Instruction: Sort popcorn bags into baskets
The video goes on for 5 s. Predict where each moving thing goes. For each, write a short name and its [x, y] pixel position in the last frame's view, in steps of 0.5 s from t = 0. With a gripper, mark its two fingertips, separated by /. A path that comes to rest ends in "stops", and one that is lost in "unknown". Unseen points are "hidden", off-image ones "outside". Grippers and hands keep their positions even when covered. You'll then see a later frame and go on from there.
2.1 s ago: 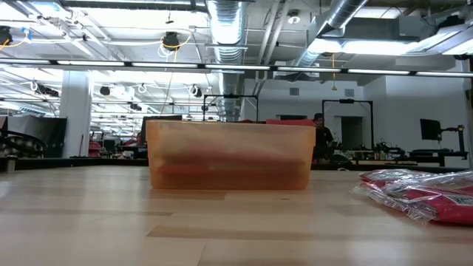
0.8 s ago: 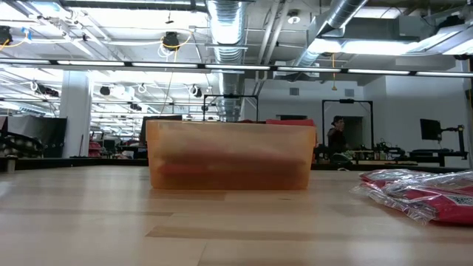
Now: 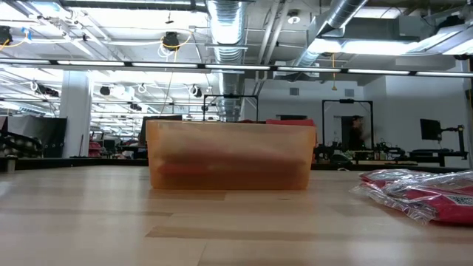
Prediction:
red popcorn bag in clear wrapper: [436, 200] [436, 200] [436, 200] [436, 200] [436, 200] [436, 200] [399, 207] [362, 214] [355, 216] stops
robot's right gripper: outside outside outside outside [252, 73]/[261, 91] [469, 141]/[468, 140] [412, 204]/[417, 211] [239, 83]/[247, 94] [400, 142]/[402, 144] [326, 145]/[328, 147] [260, 11]/[261, 11]

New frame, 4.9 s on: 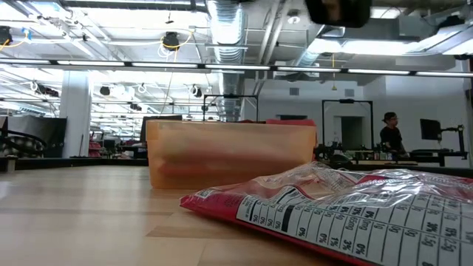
red popcorn bag in clear wrapper: [355, 216] [355, 216] [185, 211] [144, 201] [142, 199] [148, 199] [138, 201] [123, 202] [107, 188] [166, 43] [183, 31]
robot's left gripper: outside outside outside [23, 42]/[16, 3] [90, 103]/[80, 82] [102, 153]/[83, 137] [68, 209]/[29, 178] [65, 182]/[20, 128] [38, 152]/[36, 149] outside [147, 10]/[147, 10]
robot's right gripper: [230, 5]/[232, 7] [433, 136]/[434, 138] [246, 211]/[250, 213] [188, 57]/[190, 59] [219, 158]/[221, 159] [223, 170]/[226, 171] [234, 211]/[236, 211] [183, 237]/[186, 237] [174, 183]/[176, 183] outside outside

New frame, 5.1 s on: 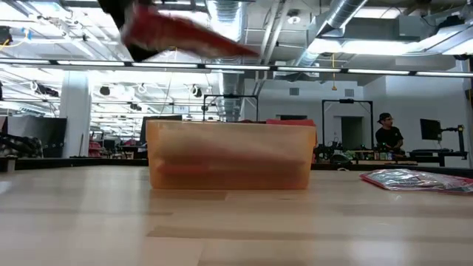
red popcorn bag in clear wrapper: [183, 37] [208, 88] [222, 122] [222, 137] stops
red popcorn bag in clear wrapper: [418, 180] [418, 180] [418, 180] [418, 180] [417, 180] [417, 180] [412, 187] [298, 195] [199, 203] [170, 205] [157, 202]
robot's left gripper: [158, 24]/[158, 24] [181, 88]/[181, 88] [190, 106]/[188, 104] [207, 84]/[193, 70] outside outside outside outside [72, 100]/[67, 48] [67, 156]/[71, 108] [79, 180]/[88, 130]
robot's right gripper: [414, 0]/[415, 3] [416, 35]/[417, 36] [418, 38]/[419, 39] [414, 59]/[423, 58] [409, 121]/[410, 121] [427, 184]/[428, 184] [431, 191]/[431, 191] [369, 222]/[371, 222] [245, 141]/[247, 142] [283, 212]/[286, 212] [246, 236]/[249, 236]

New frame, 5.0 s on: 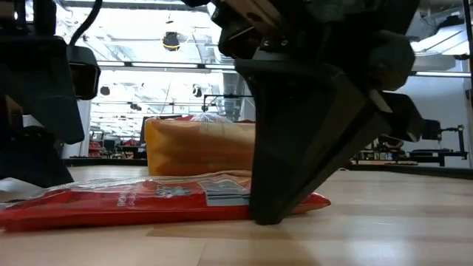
red popcorn bag in clear wrapper: [157, 202] [149, 201] [148, 197] [138, 197] [132, 198] [133, 201] [131, 196] [129, 193] [129, 194] [121, 192] [107, 190]
robot's left gripper: [79, 180]/[88, 130] [73, 198]/[77, 154] [56, 161]/[51, 103] [86, 150]/[86, 112] [83, 189]/[81, 147] [70, 212]/[65, 178] [51, 202]/[51, 200] [70, 128]/[70, 127] [93, 140]/[87, 98] [80, 171]/[71, 133] [67, 221]/[48, 175]
robot's right gripper: [246, 236]/[249, 236] [195, 219]/[199, 220] [193, 148]/[196, 149] [191, 184]/[191, 185] [160, 201]/[161, 201] [157, 200]/[158, 200] [152, 182]/[153, 183] [221, 46]/[222, 47] [195, 141]/[195, 141] [153, 220]/[154, 220] [155, 234]/[159, 235]

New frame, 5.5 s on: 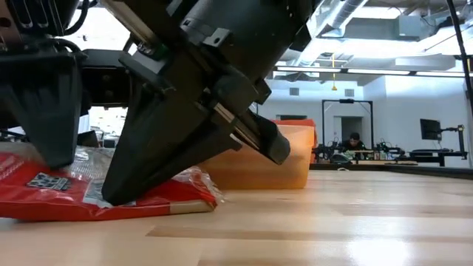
red popcorn bag in clear wrapper: [92, 187] [81, 126] [144, 1] [192, 50] [207, 86] [216, 108] hidden hidden hidden hidden hidden
robot's left gripper: [49, 213]/[32, 180] outside outside [185, 43]/[185, 42] [206, 96]/[206, 95] [211, 107]/[211, 100] [207, 102]/[210, 89] outside outside outside [122, 53]/[121, 50]
robot's right gripper: [135, 210]/[138, 211] [232, 70]/[235, 73] [356, 33]/[357, 34] [362, 51]/[364, 52] [371, 58]/[372, 59] [373, 58]/[374, 58] [375, 59]/[376, 59] outside outside [394, 7]/[394, 7] [387, 32]/[387, 33]

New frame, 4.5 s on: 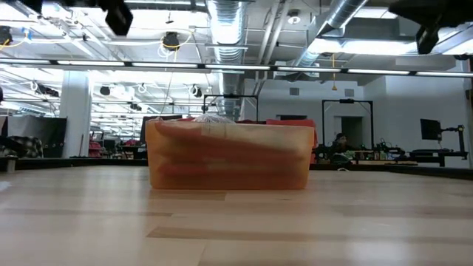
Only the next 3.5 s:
robot's left gripper: outside [122, 53]/[121, 50] [129, 58]/[129, 56] [130, 74]/[130, 72] [129, 79]/[129, 77] stops
robot's right gripper: [394, 7]/[394, 7] [387, 32]/[387, 33] [374, 64]/[374, 65] [370, 69]/[370, 72] stops

